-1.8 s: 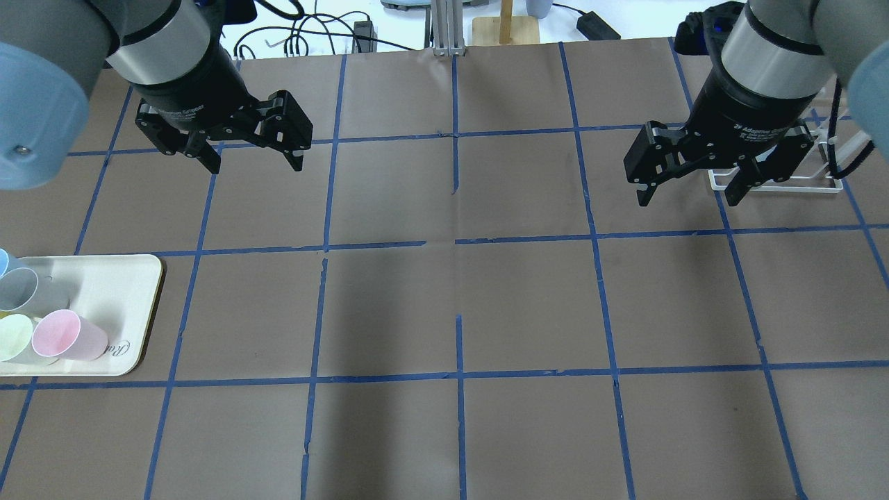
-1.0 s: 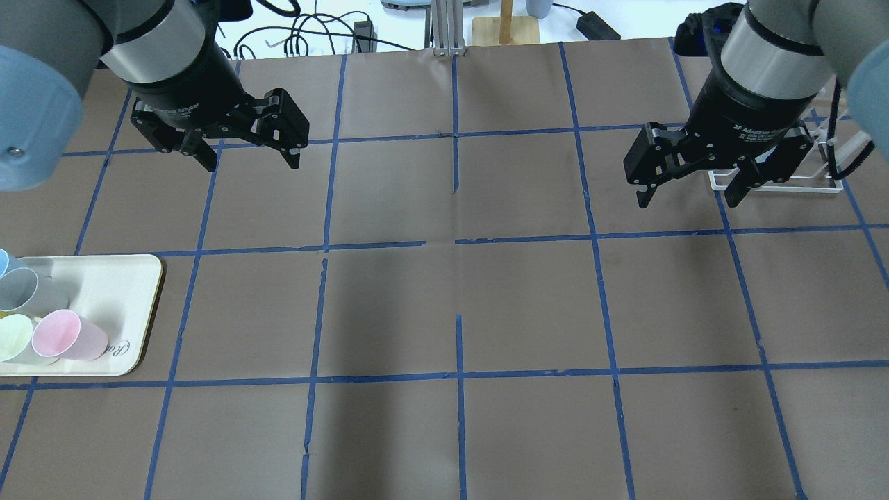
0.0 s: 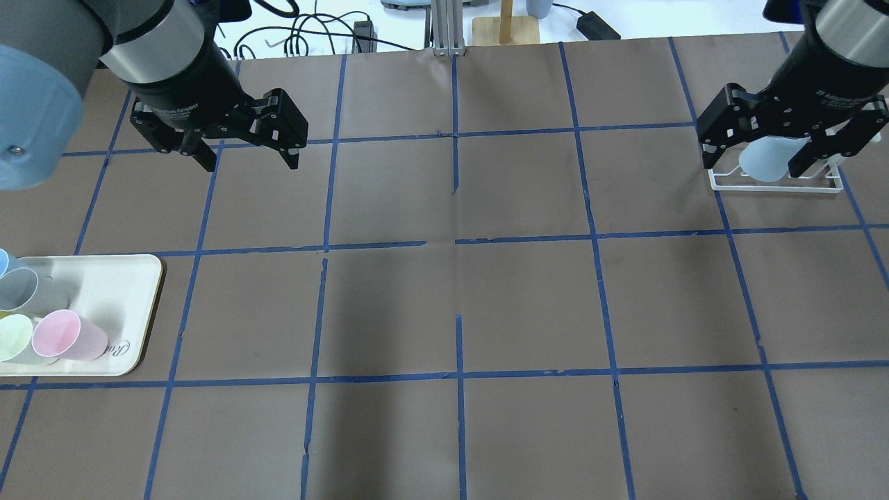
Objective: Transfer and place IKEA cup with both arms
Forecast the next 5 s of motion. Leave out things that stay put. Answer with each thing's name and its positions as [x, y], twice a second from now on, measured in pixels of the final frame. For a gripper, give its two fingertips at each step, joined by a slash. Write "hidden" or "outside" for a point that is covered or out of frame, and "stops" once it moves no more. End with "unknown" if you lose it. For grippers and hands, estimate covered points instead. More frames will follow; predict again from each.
robot's right gripper: [710, 162]/[789, 170] [753, 141]/[823, 143] [774, 139]/[836, 136] [786, 141]/[842, 137] [776, 144]/[829, 141] [765, 140]/[815, 137] [760, 138]/[809, 135] [759, 139]/[807, 136] [762, 139]/[801, 137] [765, 137]/[802, 134] [774, 129]/[811, 126]

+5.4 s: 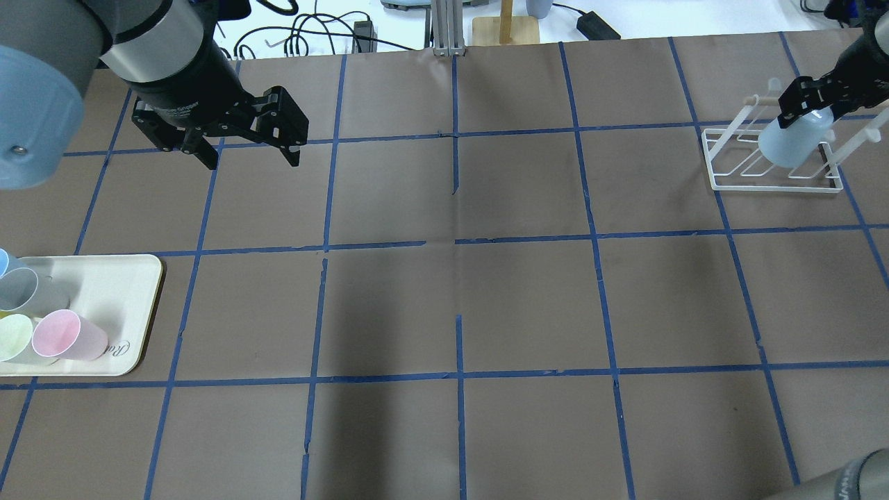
light blue cup: [795, 138] [800, 132] [781, 130] [696, 102] [623, 48] [567, 42] [524, 61] [507, 54] [499, 53] stops
robot's left gripper: [218, 162]/[293, 159] [219, 154]/[294, 150] [248, 138]/[320, 126] [289, 156]/[339, 110] [381, 153]/[378, 72] [422, 117]/[404, 27] [418, 62]/outside [437, 75]/outside [461, 70]/outside [471, 68]/outside [480, 63]/[495, 0]
robot's right gripper: [785, 121]/[825, 118] [798, 115]/[840, 111] [761, 108]/[797, 113] [678, 55]/[693, 88] outside/[633, 48] [584, 12]/[574, 67] [543, 33]/[537, 89] [528, 21]/[521, 80] [520, 22]/[513, 81] stops

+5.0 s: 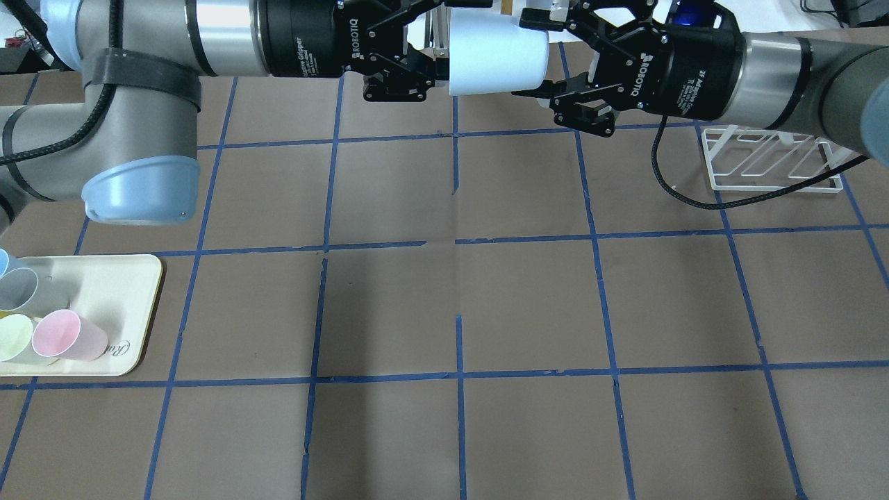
light blue cup: [497, 53] [497, 53] [498, 52] [498, 53] [497, 56] [472, 48] [379, 90] [231, 179] [127, 216] [92, 248] [88, 257]
robot's left gripper: [480, 65]/outside [488, 50]/[499, 9] [494, 38]/[498, 23] [495, 31]/[496, 28] [494, 29]/[495, 26] [469, 11]/[470, 8] [387, 71]/[389, 69] [259, 163]/[261, 163] [142, 211]/[144, 211] [105, 242]/[107, 242] [102, 252]/[104, 252]
robot's right gripper: [519, 20]/[512, 80] [520, 19]/[513, 79] [521, 18]/[513, 79] [526, 10]/[517, 85] outside/[525, 89] [576, 23]/[568, 106] [606, 100]/[627, 159] [647, 157]/[698, 195] [661, 195]/[733, 211] [651, 196]/[731, 208] [626, 217]/[705, 223]

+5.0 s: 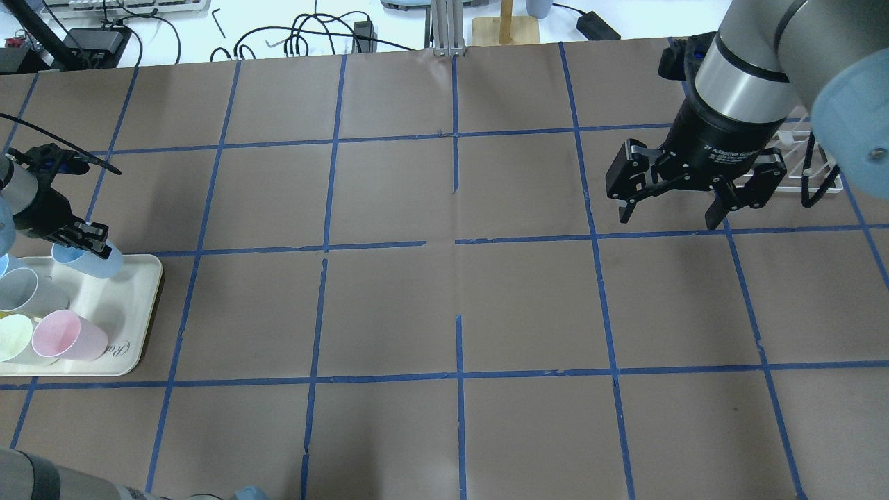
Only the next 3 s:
robot's left gripper: [102, 251]/[104, 251] [99, 262]/[110, 263] [62, 239]/[106, 240] [109, 176]/[166, 177] [225, 177]/[292, 173] [234, 180]/[303, 175] [230, 178]/[300, 173]
robot's right gripper: [627, 216]/[705, 223] [631, 214]/[710, 220] [636, 212]/[714, 218] [639, 197]/[717, 204] stops

